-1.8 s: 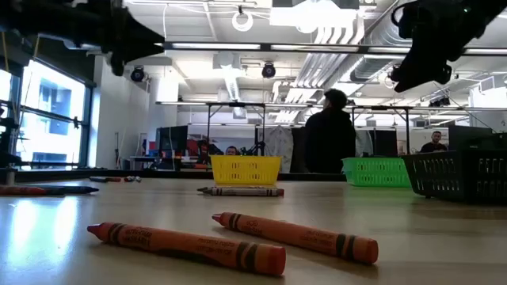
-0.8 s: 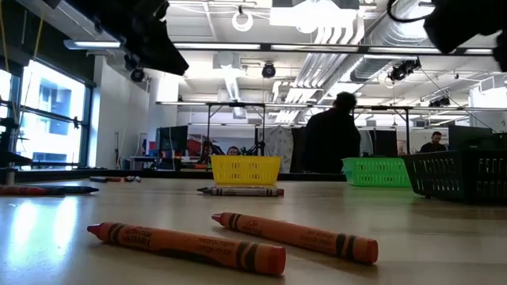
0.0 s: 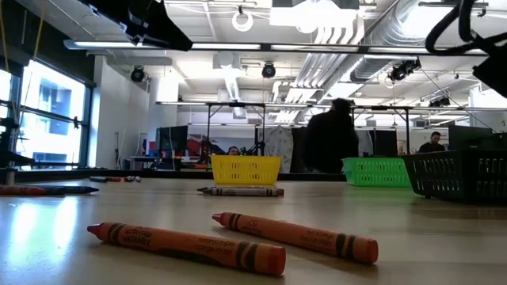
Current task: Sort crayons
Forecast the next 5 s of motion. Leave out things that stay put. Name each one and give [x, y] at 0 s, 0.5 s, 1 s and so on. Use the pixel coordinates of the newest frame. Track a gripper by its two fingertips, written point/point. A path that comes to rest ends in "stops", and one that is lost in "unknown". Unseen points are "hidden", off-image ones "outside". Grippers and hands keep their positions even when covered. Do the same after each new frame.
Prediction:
robot's right gripper: outside outside outside outside outside outside [470, 115]/[470, 115] [477, 141]/[477, 141] [495, 128]/[505, 128] outside outside

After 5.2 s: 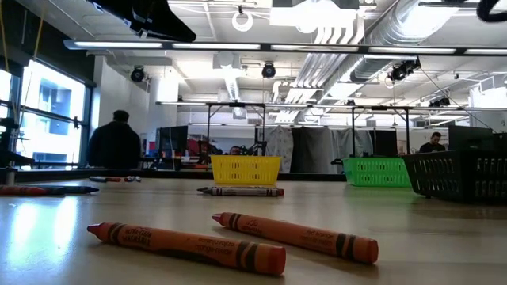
gray crayon: hidden hidden hidden hidden [471, 109] [423, 98] [393, 112] [388, 140] hidden hidden hidden
robot's right gripper: outside outside outside outside [482, 107]/[482, 107] [416, 94]/[416, 94] [387, 116]/[387, 116] [380, 141]/[381, 141] [371, 128]/[378, 128] [444, 88]/[452, 96] outside

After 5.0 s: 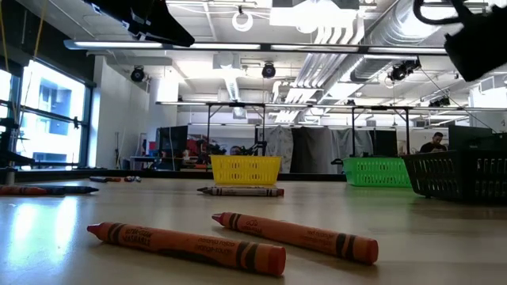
gray crayon: hidden hidden hidden hidden hidden [383, 89] [374, 102] [378, 108] hidden hidden hidden
robot's left gripper: [191, 43]/[194, 41] [191, 44]/[194, 42] [188, 53]/[190, 50] [187, 54]/[189, 52] [187, 54]/[189, 51] [186, 51]/[187, 48] [185, 54]/[186, 50] [190, 67]/[192, 64] stops
robot's right gripper: outside outside outside outside [488, 122]/[488, 122] [370, 87]/[370, 87] [370, 103]/[370, 103] [378, 112]/[378, 112] [398, 128]/[398, 128] [447, 95]/[447, 95] outside

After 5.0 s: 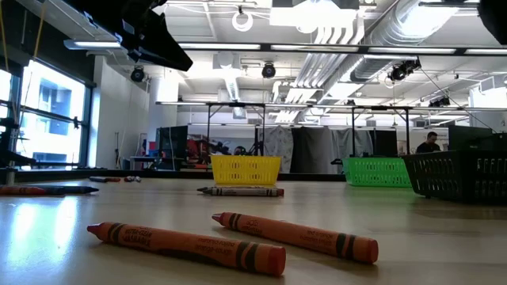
gray crayon: hidden hidden hidden hidden hidden hidden hidden hidden [411, 101] [374, 110] [371, 129]
robot's right gripper: outside outside outside outside outside outside outside outside [404, 98]/[404, 98] [371, 109]/[371, 109] [369, 129]/[369, 129]

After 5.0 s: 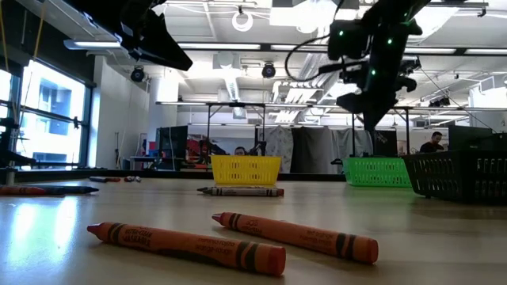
gray crayon: [371, 129] [378, 144] hidden hidden hidden hidden hidden hidden hidden hidden hidden
gray crayon: [238, 191] [238, 191] [238, 191] [238, 191] [238, 191] [238, 191] [238, 191] [238, 191] [238, 191] [241, 189] [250, 185]
robot's left gripper: [190, 67]/[192, 65] [190, 67]/[192, 65] [188, 70]/[190, 68] [207, 102]/[209, 99] [229, 147]/[231, 148] [222, 177]/[224, 179] [219, 178]/[222, 180] [210, 186]/[213, 188] [208, 189]/[211, 191] [223, 204]/[224, 204] [247, 185]/[247, 185]
robot's right gripper: [369, 129]/[369, 129] [371, 146]/[371, 146] [380, 144]/[384, 140] [328, 87]/[332, 90] [350, 40]/[354, 47] [357, 31]/[360, 40] [357, 32]/[360, 40] [359, 32]/[362, 41] [359, 32]/[362, 41] [359, 32]/[362, 41] [360, 40]/[364, 46]

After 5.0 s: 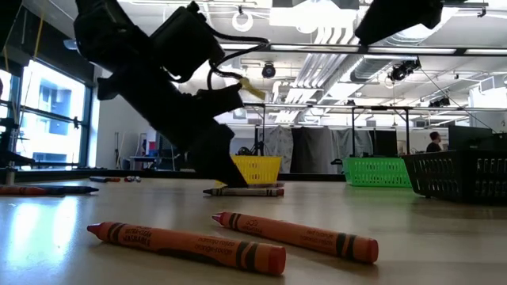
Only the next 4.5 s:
gray crayon: [250, 185] [258, 112] [260, 28] [268, 3] [268, 3] [269, 4] [280, 8] [334, 80] [373, 135] hidden
robot's left gripper: [247, 185]/[247, 185] [259, 110]/[259, 110] [249, 13]/[249, 12] [253, 5]/[253, 5] outside [263, 1]/[263, 1] [262, 3]/[262, 3] [259, 8]/[264, 3] [259, 9]/[264, 4] [251, 47]/[255, 44]
robot's right gripper: [360, 40]/[364, 46] [346, 112]/[352, 115] [283, 22]/[286, 33] outside/[276, 2] outside outside outside [323, 83]/[323, 83] [373, 133]/[373, 133] [361, 131]/[370, 131]

